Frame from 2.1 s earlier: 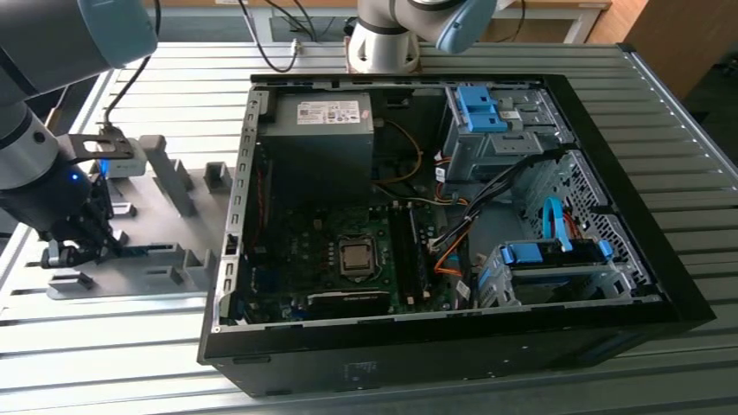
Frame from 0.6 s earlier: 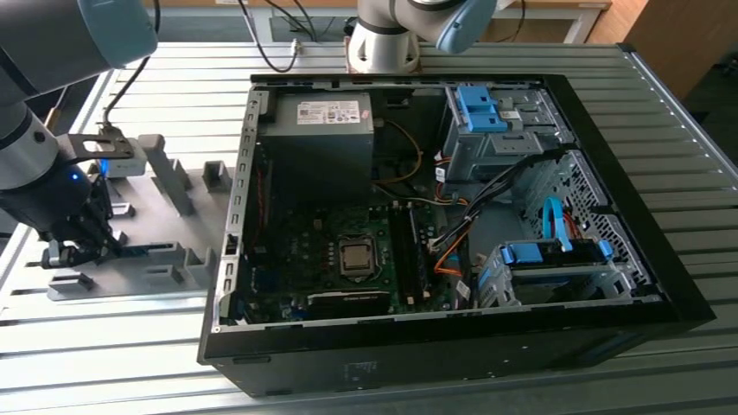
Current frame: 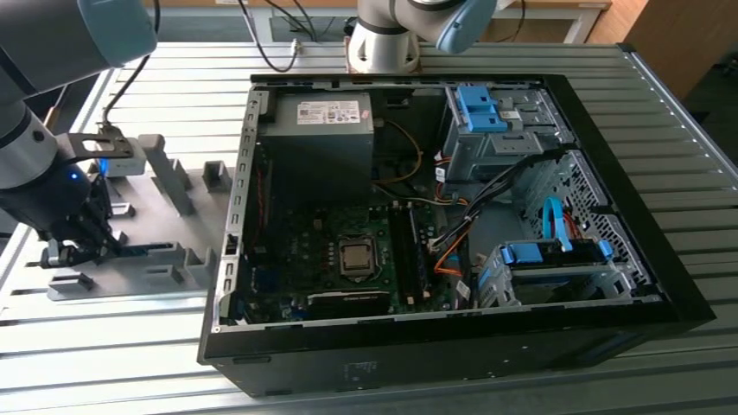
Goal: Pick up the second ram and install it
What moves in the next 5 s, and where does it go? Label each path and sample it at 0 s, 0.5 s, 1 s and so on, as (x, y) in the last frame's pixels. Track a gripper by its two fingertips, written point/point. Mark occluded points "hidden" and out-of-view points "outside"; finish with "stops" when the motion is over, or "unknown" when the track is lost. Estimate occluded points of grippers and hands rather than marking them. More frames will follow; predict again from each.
green RAM stick: (118, 251) (114, 250) (112, 248) (110, 246) (105, 241) (101, 236) (97, 231) (93, 226) (87, 219) (81, 212) (73, 204)
gripper: (116, 256)/(116, 258) (114, 254)/(113, 256) (112, 251)/(111, 254) (108, 248)/(108, 251) (104, 244)/(103, 247) (99, 240)/(99, 243) (94, 235)/(93, 238) (89, 230)/(89, 233) (83, 225)/(82, 228) (76, 218)/(75, 221) (69, 211)/(68, 214)

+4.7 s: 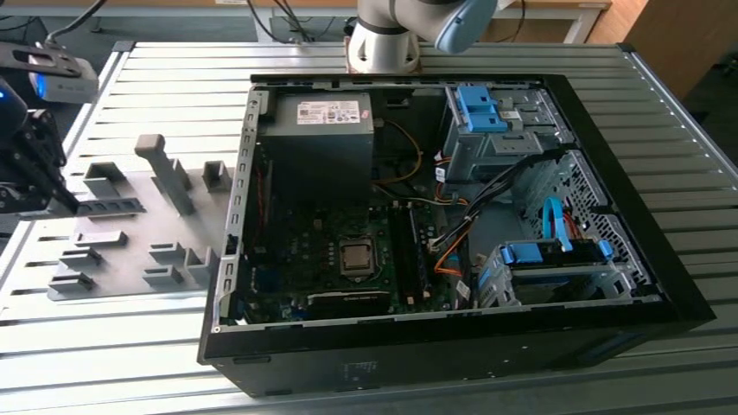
green RAM stick: (78, 209) (70, 201) (62, 193) (53, 184) (44, 175) (36, 168) (33, 164) (31, 161) (30, 160) stops
gripper: (73, 215)/(72, 218) (65, 208)/(64, 211) (57, 201)/(56, 203) (49, 193)/(48, 196) (39, 184)/(38, 187) (30, 175)/(28, 178) (26, 172)/(25, 175) (26, 171)/(25, 174) (30, 171)/(28, 174) (26, 168)/(25, 171) (24, 166)/(23, 169)

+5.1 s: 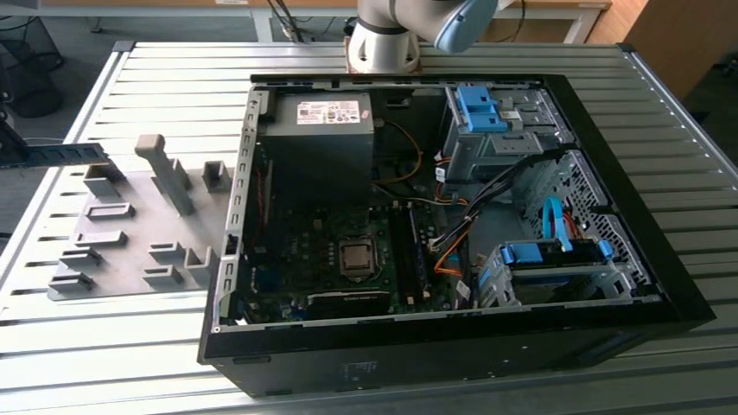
green RAM stick: (28, 156) (28, 156) (29, 156) (32, 156) (32, 156) (29, 152) (23, 145) (17, 139) (12, 133) (5, 125) (2, 122)
gripper: (24, 166)/(22, 169) (24, 166)/(22, 169) (24, 165)/(22, 169) (28, 165)/(26, 168) (28, 165)/(26, 168) (25, 163)/(24, 166) (20, 158)/(19, 161) (14, 152)/(12, 155) (6, 145)/(5, 148) outside outside

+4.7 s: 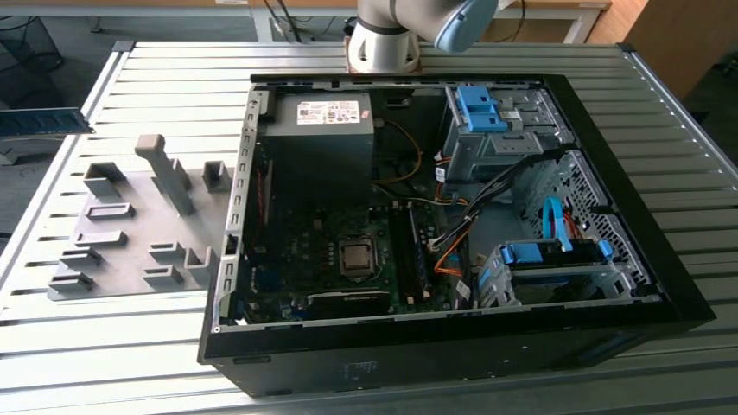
green RAM stick: (2, 122) (1, 122) (1, 122) (1, 122) (5, 122) (10, 122) (20, 122) (30, 121) (40, 121) (54, 121) (69, 121)
gripper: outside outside outside outside outside (5, 134)/(3, 137) (12, 134)/(10, 137) (21, 133)/(19, 137) (35, 133)/(33, 136) (51, 132)/(49, 136) (65, 132)/(64, 135)

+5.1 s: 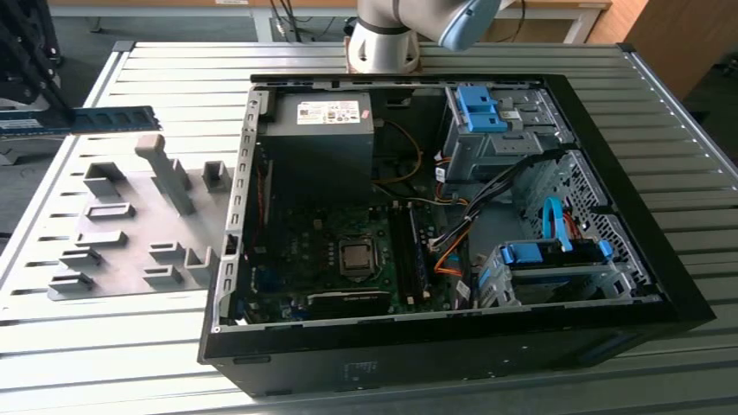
green RAM stick: (72, 121) (85, 120) (99, 120) (112, 120) (125, 120) (138, 119) (153, 118) (168, 118) (184, 118) (200, 117) (214, 117)
gripper: (68, 132)/(66, 135) (81, 132)/(80, 135) (94, 131)/(93, 134) (107, 131)/(106, 134) (119, 130)/(118, 133) (132, 130)/(131, 133) (145, 130)/(144, 133) (161, 129)/(161, 132) (179, 129)/(178, 132) (194, 128)/(193, 131) (207, 128)/(206, 131)

